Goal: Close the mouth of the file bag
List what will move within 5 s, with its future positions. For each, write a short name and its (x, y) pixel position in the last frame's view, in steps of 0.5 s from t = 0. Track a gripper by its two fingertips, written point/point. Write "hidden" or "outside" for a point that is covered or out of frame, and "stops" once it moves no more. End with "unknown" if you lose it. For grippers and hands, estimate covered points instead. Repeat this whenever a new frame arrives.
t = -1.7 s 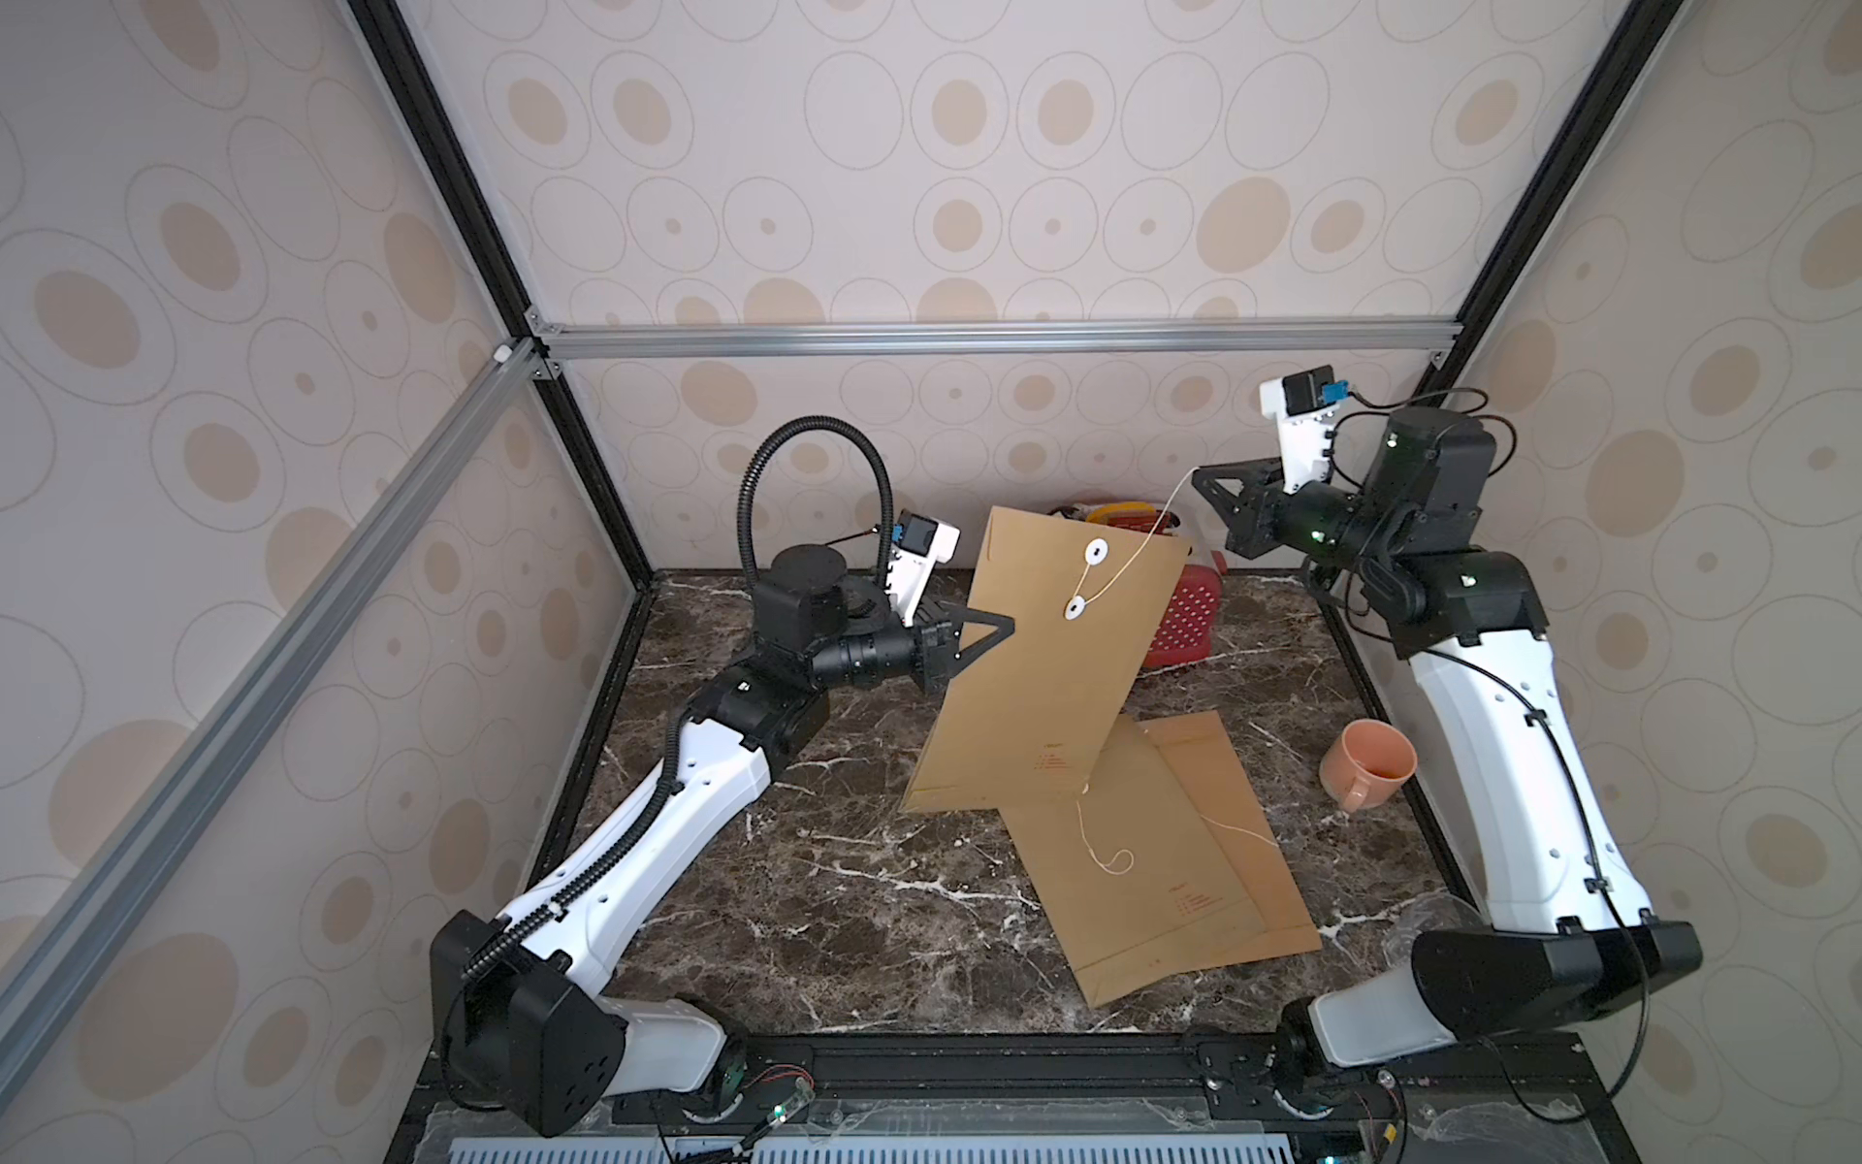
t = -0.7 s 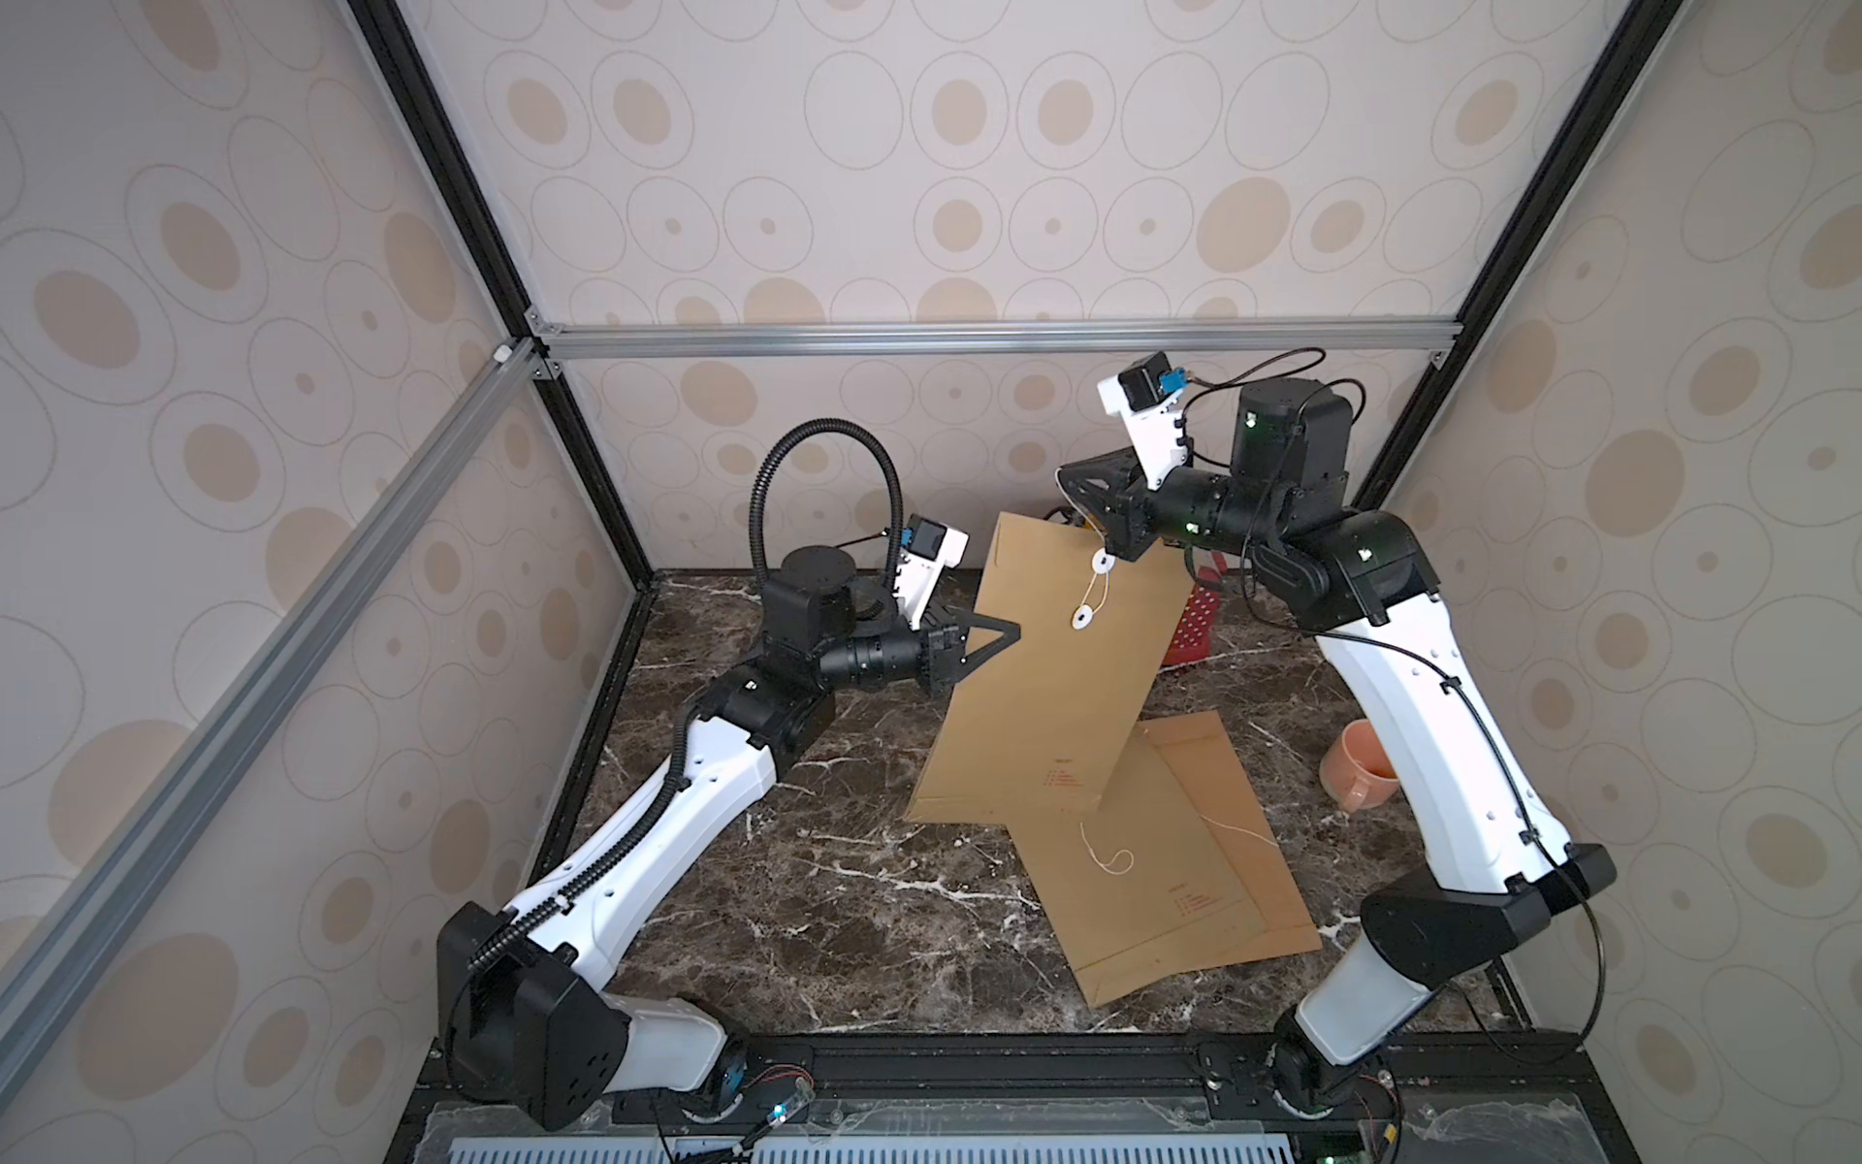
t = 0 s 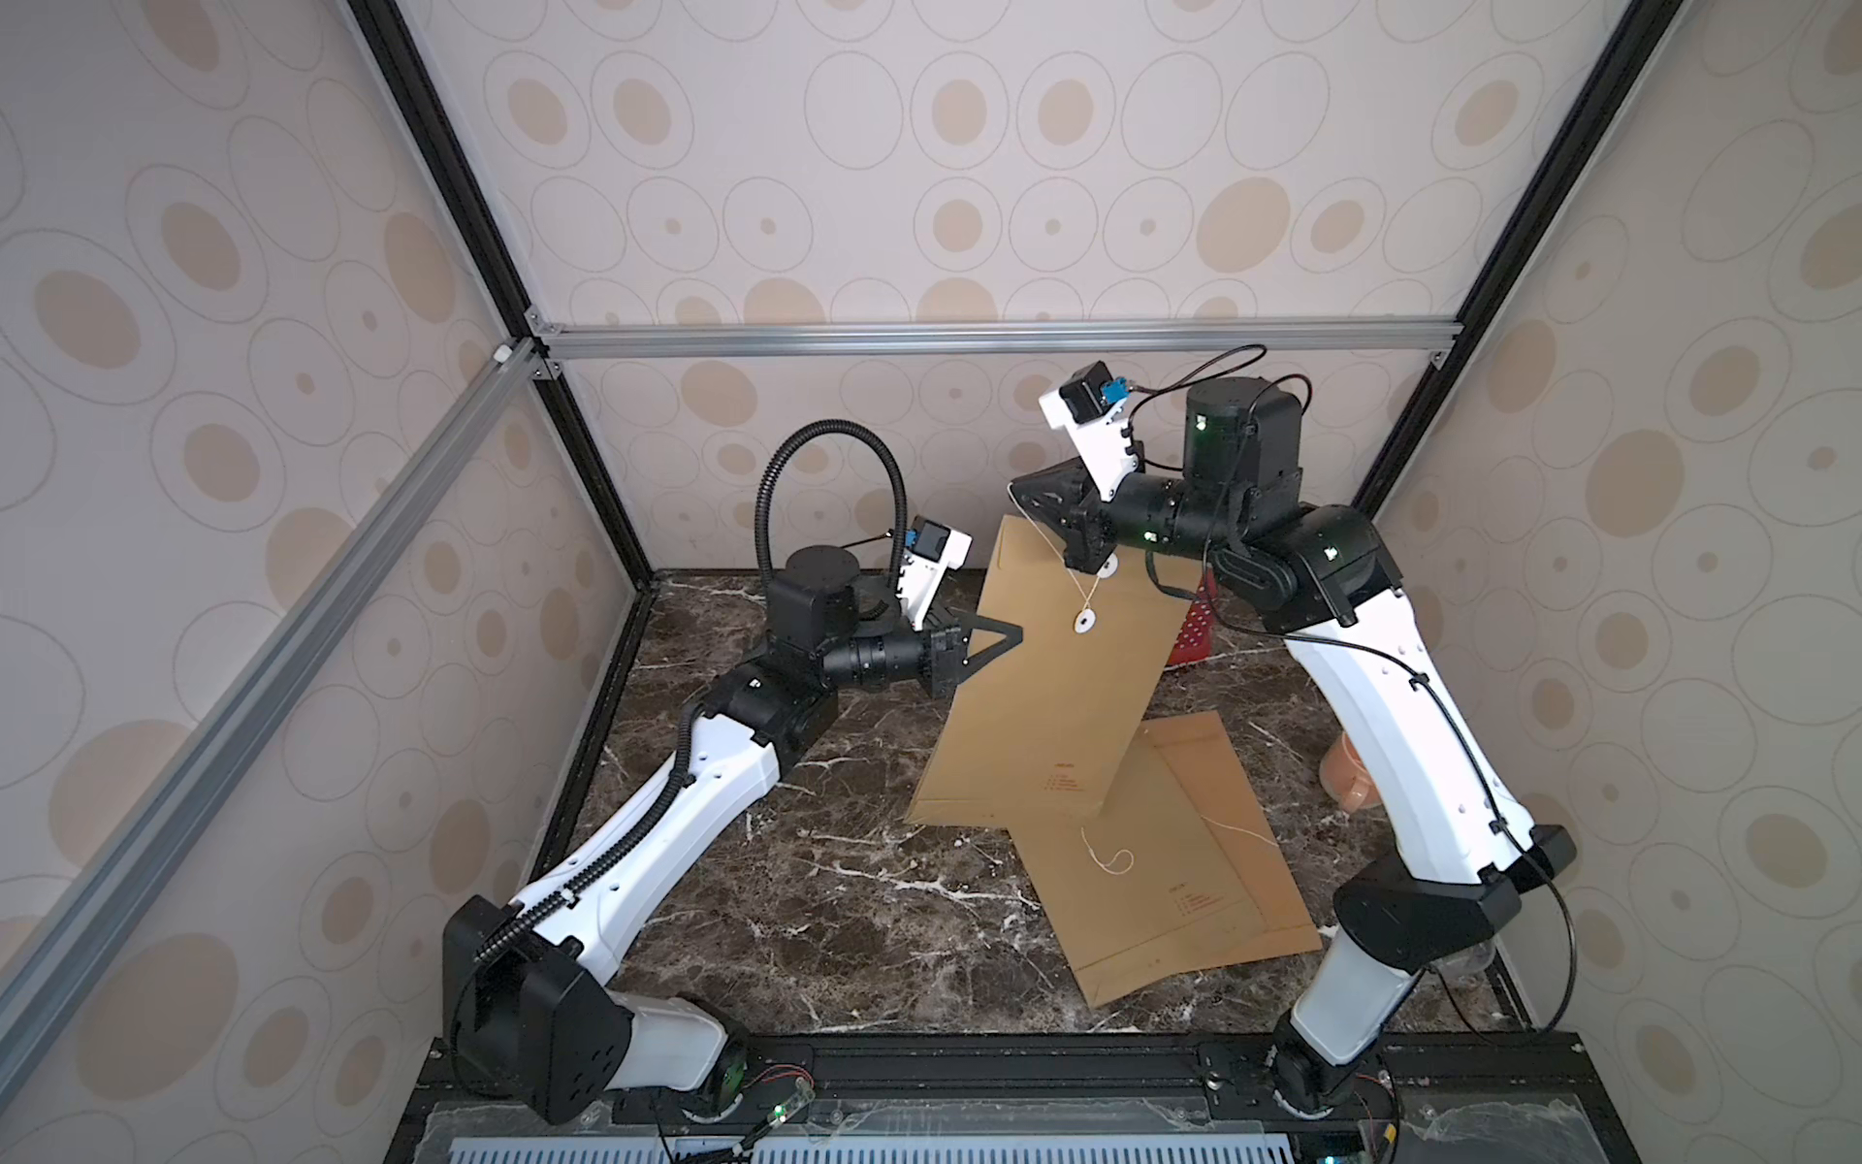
brown paper file bag: (1050, 672) (1054, 676) (1060, 672) (1068, 662) (1079, 654) stops
robot's left gripper: (1019, 634)/(1021, 636) (1019, 634)/(1021, 636) (1024, 628)/(1027, 630) (1025, 617)/(1026, 619) (1028, 608)/(1030, 610) stops
robot's right gripper: (1011, 491)/(1013, 489) (990, 506)/(992, 504) (976, 560)/(977, 559) (1011, 595)/(1012, 594) (1063, 655)/(1064, 653) (1085, 671)/(1087, 669) (1076, 707)/(1078, 706) (1077, 720)/(1078, 718) (1087, 732)/(1089, 730) (1149, 685)/(1150, 684) (1219, 611)/(1221, 611)

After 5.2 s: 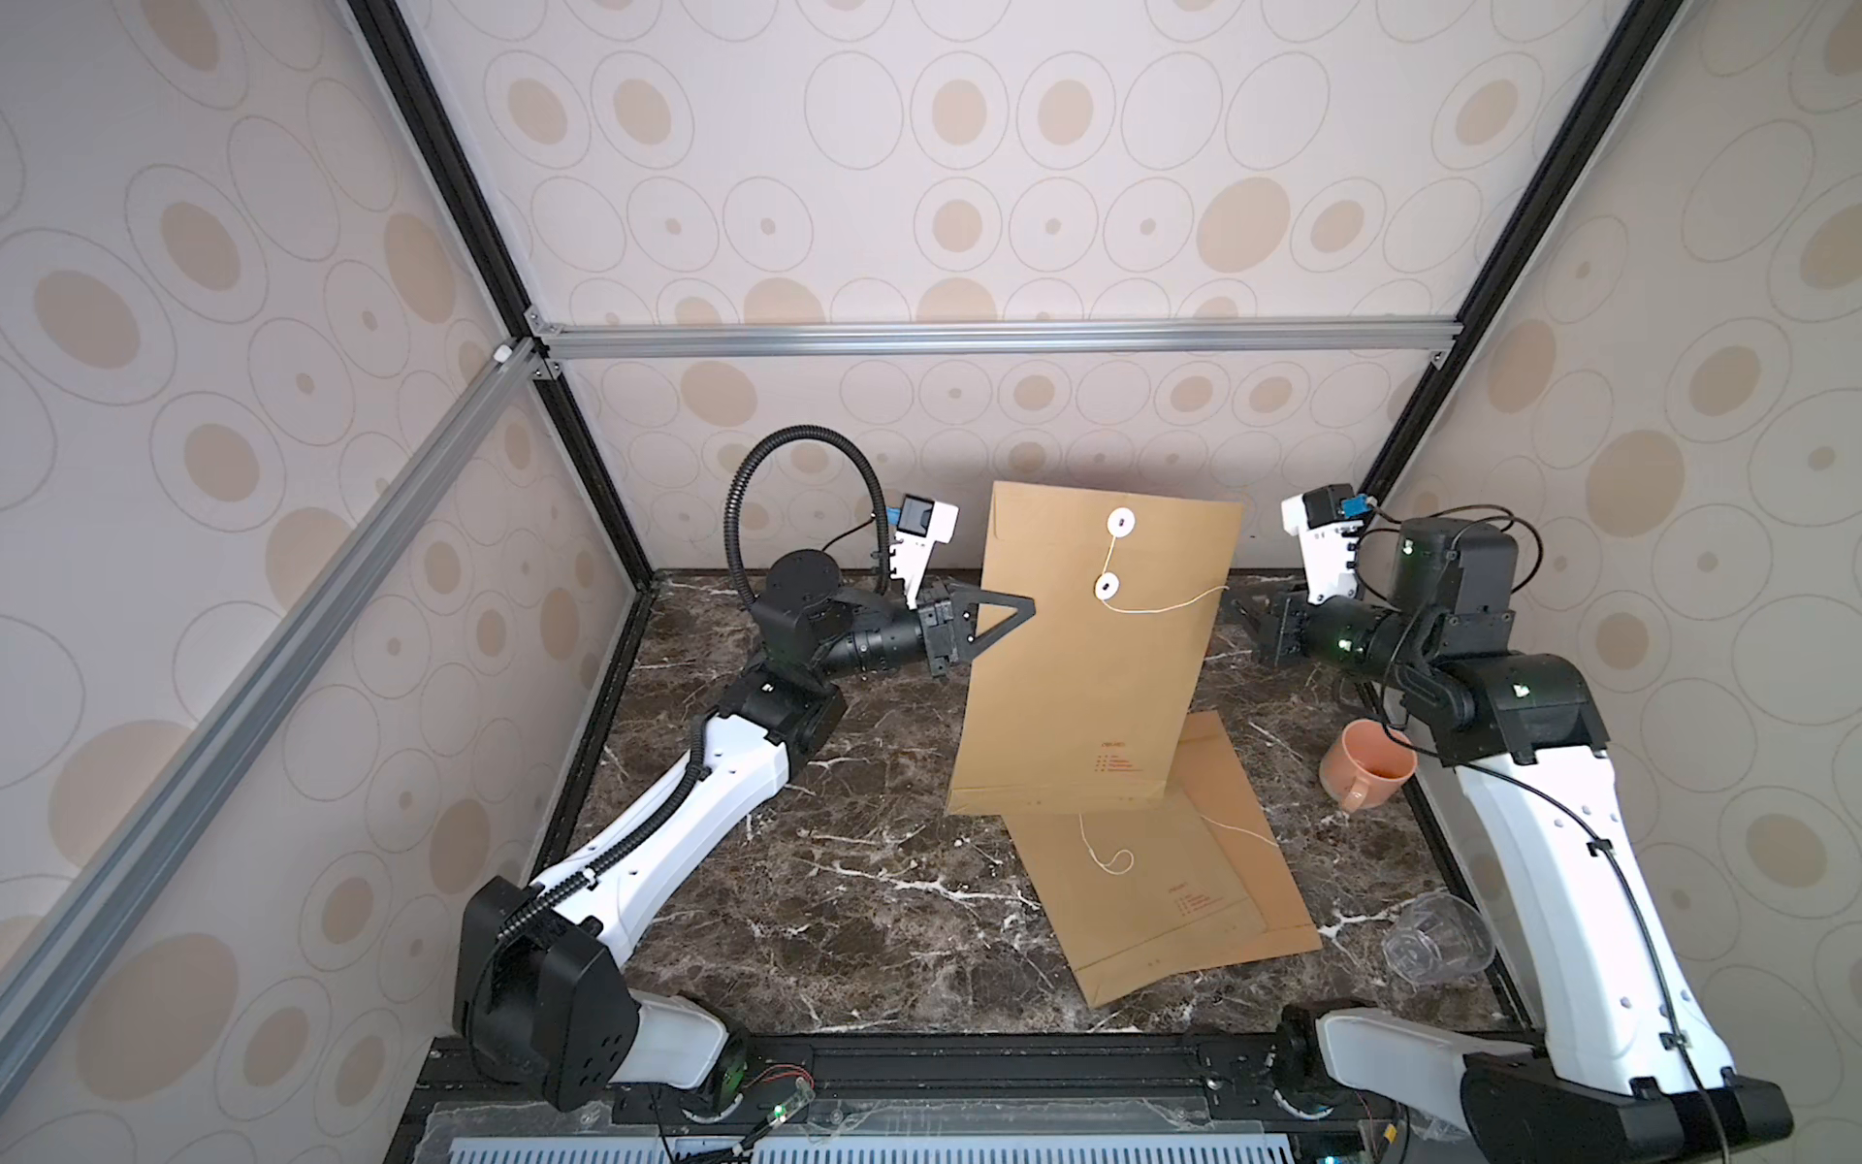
robot's right gripper: (1225, 597)/(1227, 597) (1248, 558)/(1250, 557) (1246, 531)/(1247, 530) (1208, 495)/(1210, 495) (1089, 486)/(1091, 484) (1048, 508)/(1049, 507) (1014, 554)/(1015, 553) (1021, 584)/(1023, 582) (1088, 640)/(1090, 638) (1103, 682)/(1105, 680) (1086, 697)/(1088, 696)

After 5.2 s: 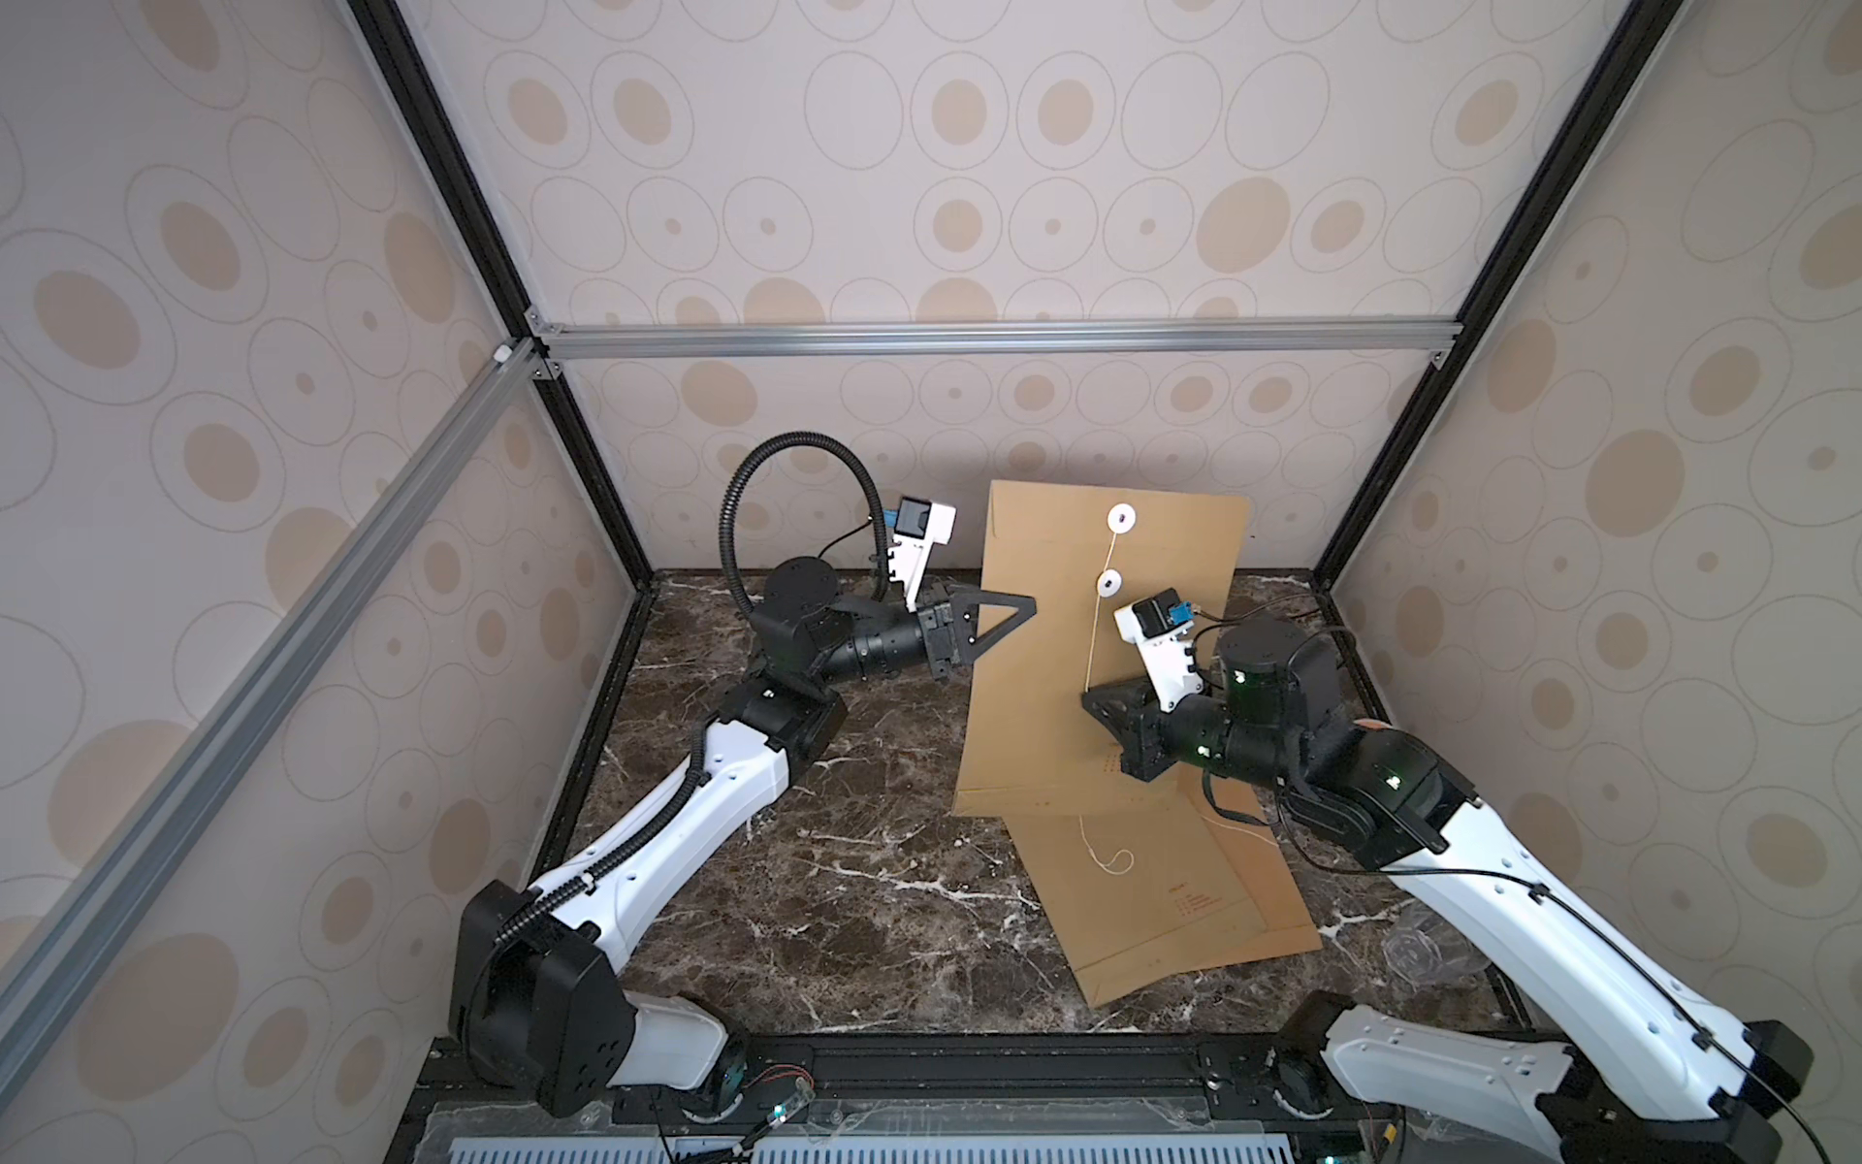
robot's left gripper: (1032, 604)/(1034, 606) (1032, 607)/(1034, 609) (1032, 613)/(1034, 615) (1034, 618)/(1036, 619) (1035, 621)/(1037, 623) (1042, 631)/(1044, 633) (1047, 633)/(1048, 634) (1051, 636)/(1052, 637) (1051, 636)/(1053, 638) (1053, 628)/(1055, 630) (1055, 618)/(1056, 620)
robot's right gripper: (1086, 699)/(1087, 698) (1126, 680)/(1127, 679) (1182, 664)/(1184, 663) (1197, 643)/(1199, 643) (1211, 607)/(1214, 607) (1195, 561)/(1197, 561) (1169, 545)/(1170, 544) (1093, 562)/(1094, 561) (1065, 610)/(1066, 609) (1100, 652)/(1102, 651) (1114, 660)/(1116, 659)

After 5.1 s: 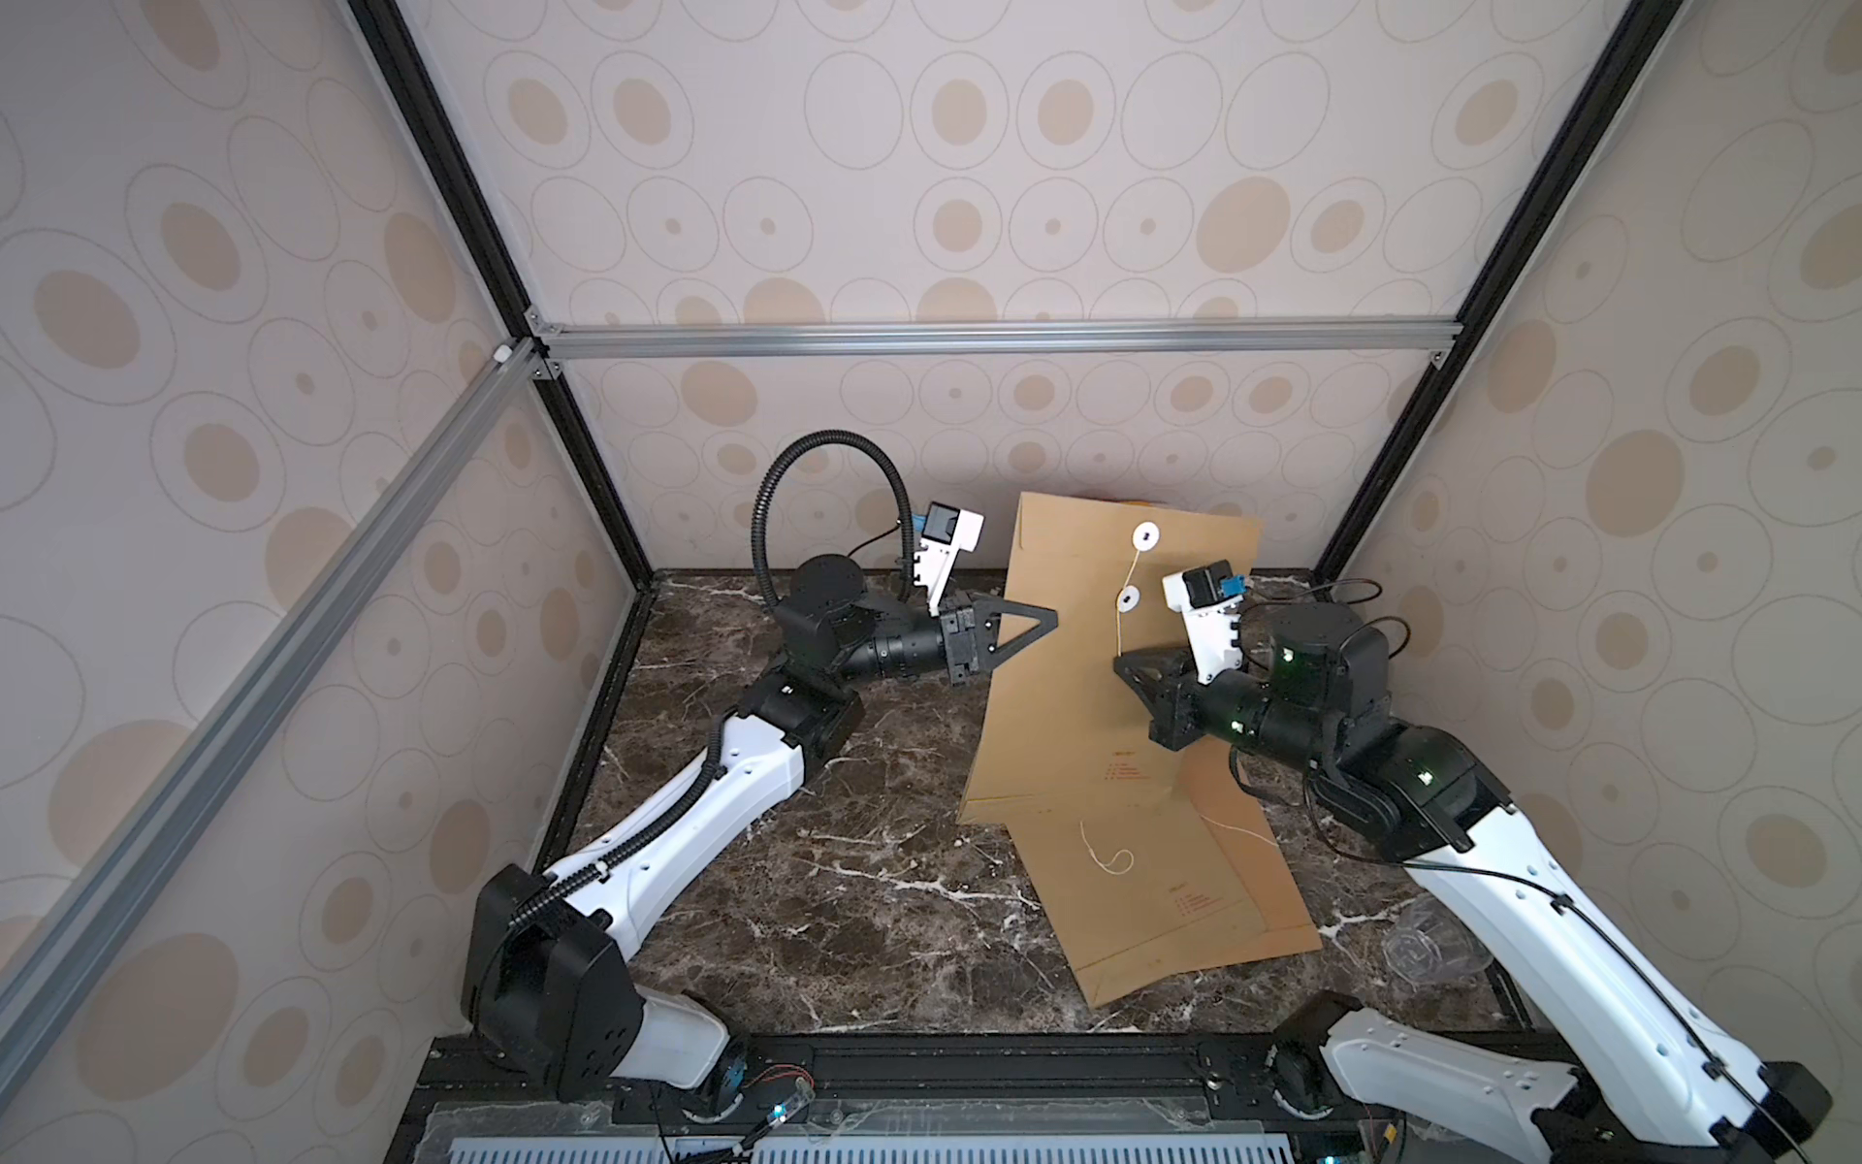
brown paper file bag: (1106, 658) (1101, 670) (1103, 669) (1108, 664) (1088, 668) (1001, 748) (964, 801) (899, 807) (840, 800) (816, 799) (807, 800)
robot's left gripper: (1055, 619)/(1056, 620) (1049, 630)/(1051, 631) (1050, 627)/(1051, 629) (1050, 623)/(1052, 625) (994, 617)/(1043, 637) (823, 687)/(899, 705) (820, 766)/(877, 746) (810, 802)/(864, 768) (788, 811)/(849, 780) stops
robot's right gripper: (1118, 662)/(1120, 662) (1191, 674)/(1224, 663) (1221, 651)/(1235, 647) (1227, 643)/(1229, 640) (1215, 646)/(1216, 645) (1071, 696)/(1072, 696) (1036, 734)/(1037, 734) (973, 745)/(974, 746) (905, 744)/(907, 744) (884, 748)/(886, 748) (878, 746)/(885, 747)

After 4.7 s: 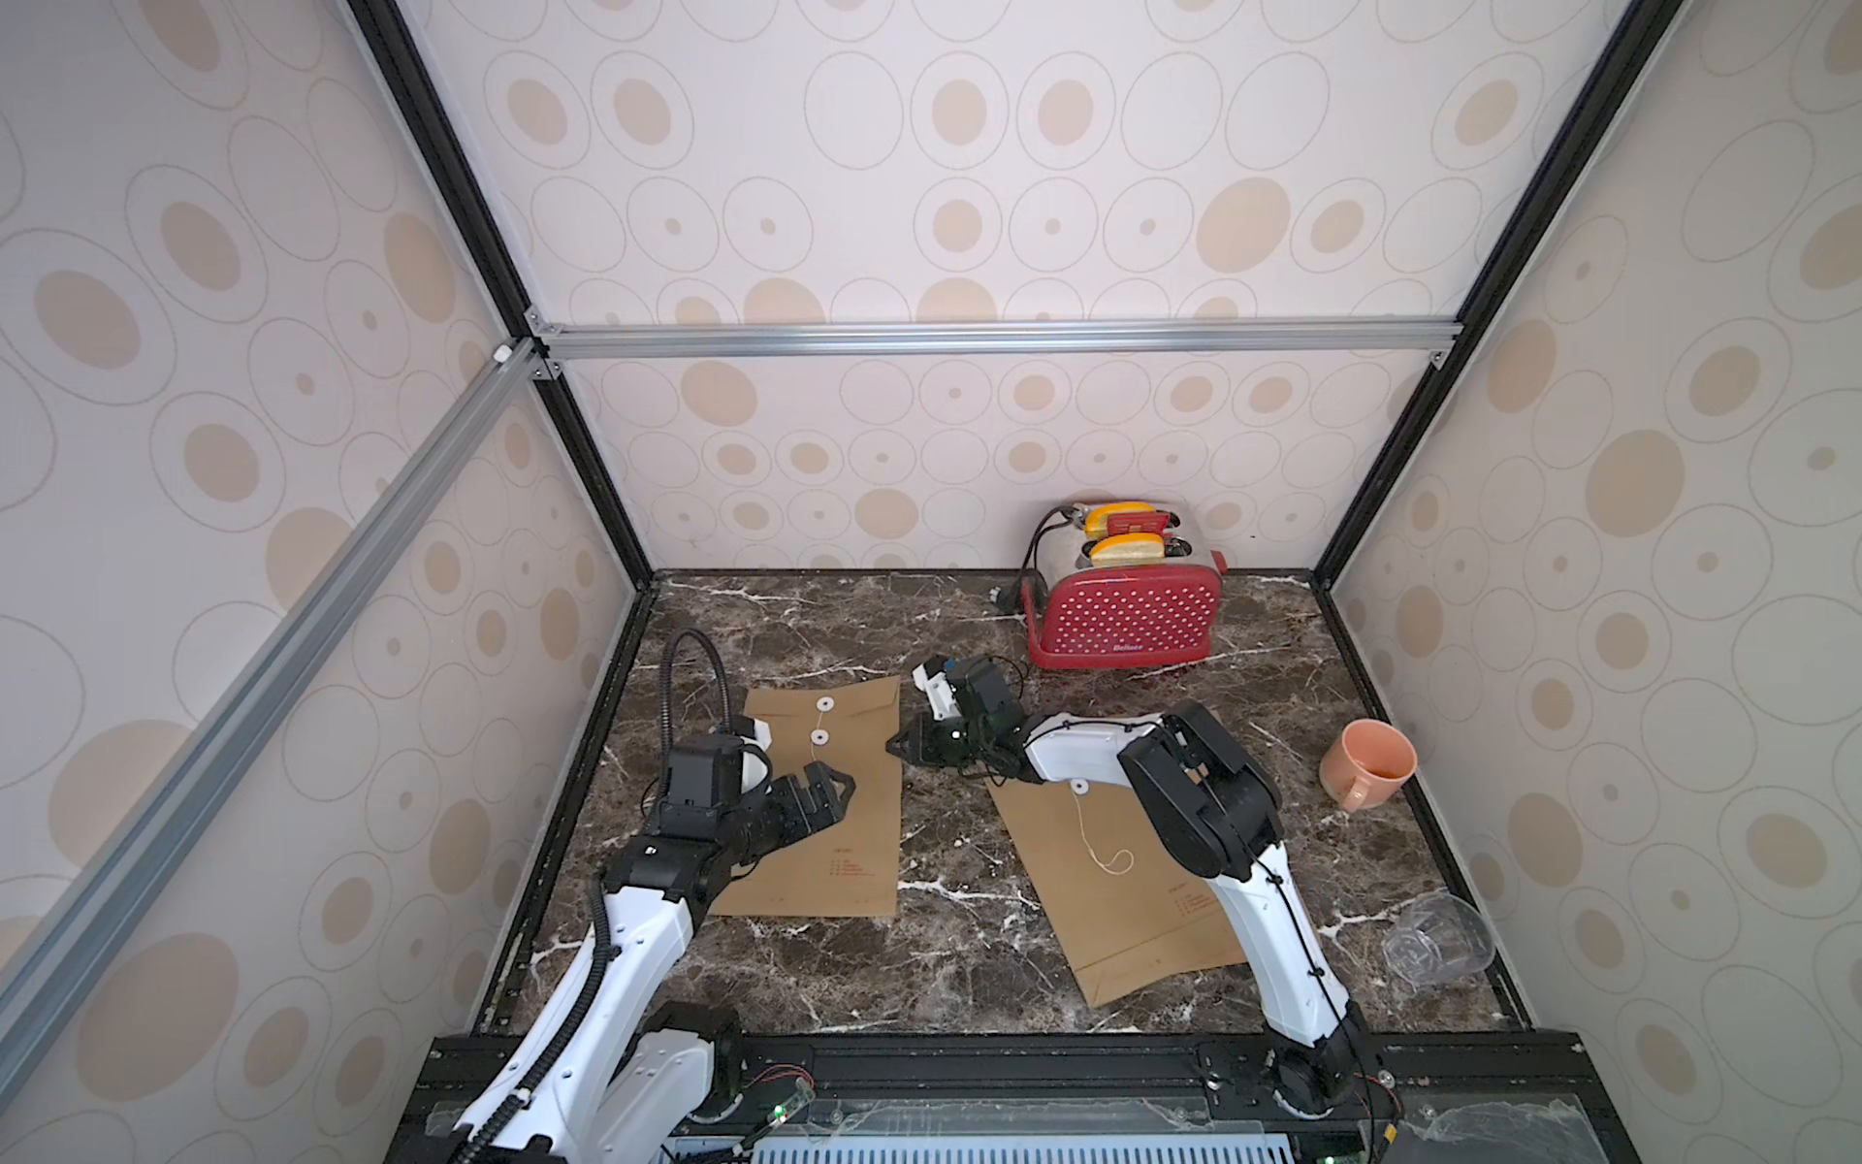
robot's left gripper: (790, 814)/(850, 784) (792, 815)/(852, 785) (803, 810)/(861, 781) (849, 765)/(899, 741) (922, 800)/(971, 781) (966, 826)/(1012, 807) (976, 844)/(1023, 823) (975, 843)/(1025, 819) (975, 845)/(1026, 822) (988, 840)/(1032, 816) (996, 843)/(1018, 831)
robot's right gripper: (884, 747)/(886, 748) (868, 746)/(883, 747) (899, 756)/(931, 752) (1008, 741)/(1043, 733) (1115, 835)/(1149, 837) (1130, 903)/(1161, 907) (1120, 896)/(1149, 901) (1172, 827)/(1207, 844) (1176, 819)/(1208, 838) (1161, 832)/(1187, 848) (1154, 840)/(1180, 856)

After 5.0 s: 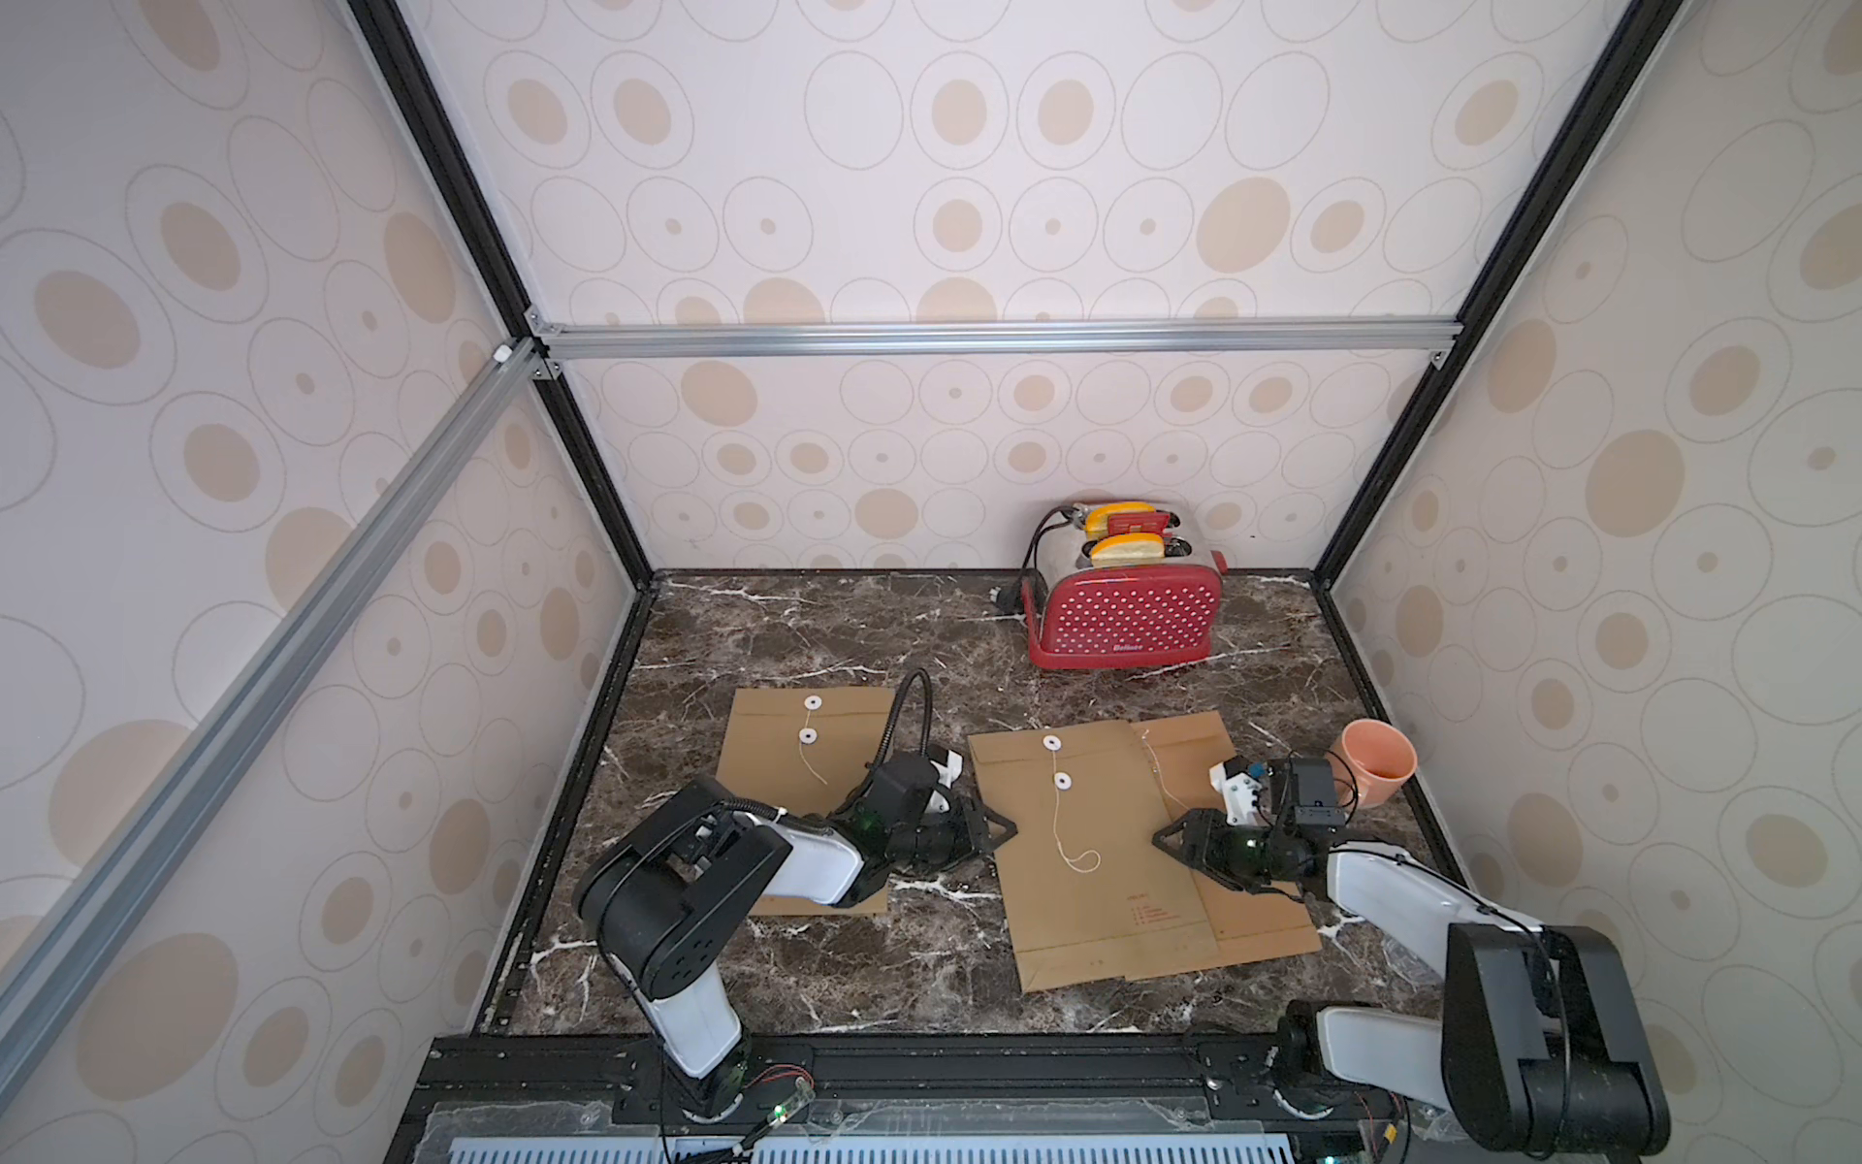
brown paper file bag: (1088, 853) (1088, 853) (1097, 841) (1102, 829) (1106, 802) (1105, 759) (1098, 721) (1074, 725) (1061, 732) (1049, 726) (1044, 707)
robot's left gripper: (998, 842)/(1017, 832) (1004, 841)/(1007, 840) (1017, 823)/(1019, 822) (1021, 810)/(1023, 810) (999, 807)/(1015, 803) (943, 741)/(981, 742) (975, 685)/(998, 694) (994, 681)/(997, 685) (991, 691)/(992, 692) (991, 686)/(993, 687) (997, 667)/(999, 669)
robot's right gripper: (1154, 840)/(1180, 856) (1155, 840)/(1181, 855) (1155, 815)/(1179, 829) (1148, 789)/(1160, 797) (1153, 779)/(1154, 780) (1168, 699)/(1168, 700) (1163, 669)/(1164, 669) (1139, 675)/(1139, 676) (1123, 681)/(1123, 681) (1113, 682)/(1117, 685) (1155, 662)/(1161, 667)

